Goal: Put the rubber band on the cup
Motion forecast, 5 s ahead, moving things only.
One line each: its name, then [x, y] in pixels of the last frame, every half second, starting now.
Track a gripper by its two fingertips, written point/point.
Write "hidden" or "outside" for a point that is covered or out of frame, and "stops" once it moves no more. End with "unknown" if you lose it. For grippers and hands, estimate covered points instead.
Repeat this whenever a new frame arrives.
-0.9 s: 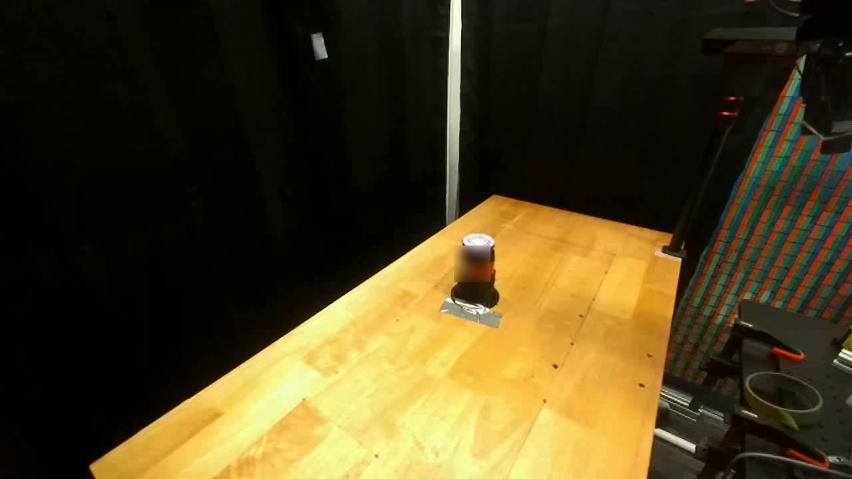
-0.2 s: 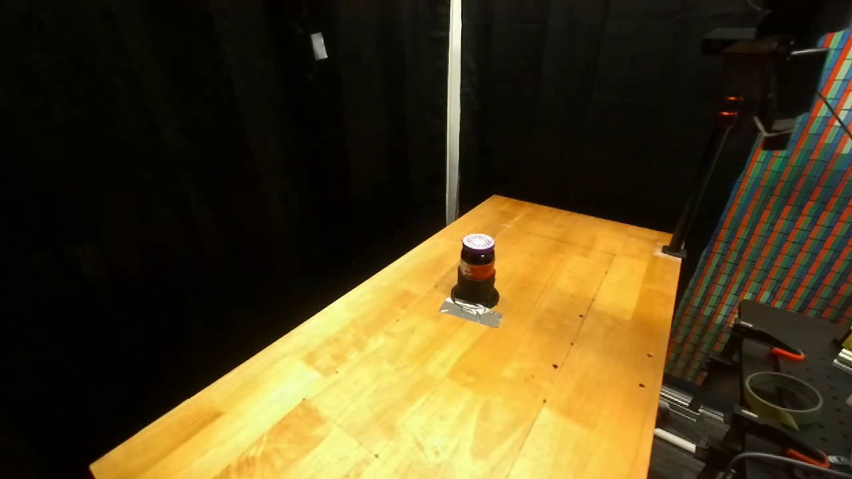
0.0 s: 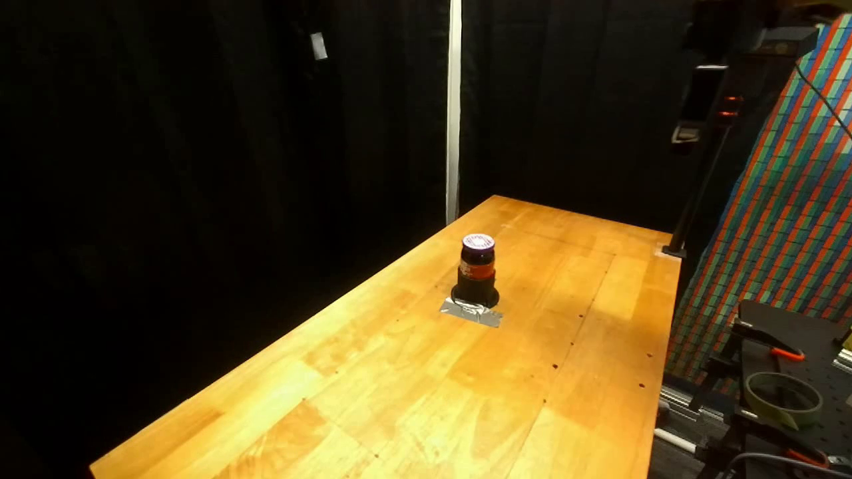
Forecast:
thin rubber band: [687, 146] [555, 176] [490, 206] [475, 225] [473, 241] [476, 248] [484, 252] stops
gripper: [686, 136]/[682, 153] [558, 169]/[538, 188] [502, 198]/[478, 217] [486, 217]/[460, 235] [485, 234]/[458, 251] [489, 244]/[463, 261] [505, 244]/[481, 260] [520, 267]/[499, 283] [517, 270]/[509, 275] [515, 266]/[514, 268] [510, 264]/[507, 265]

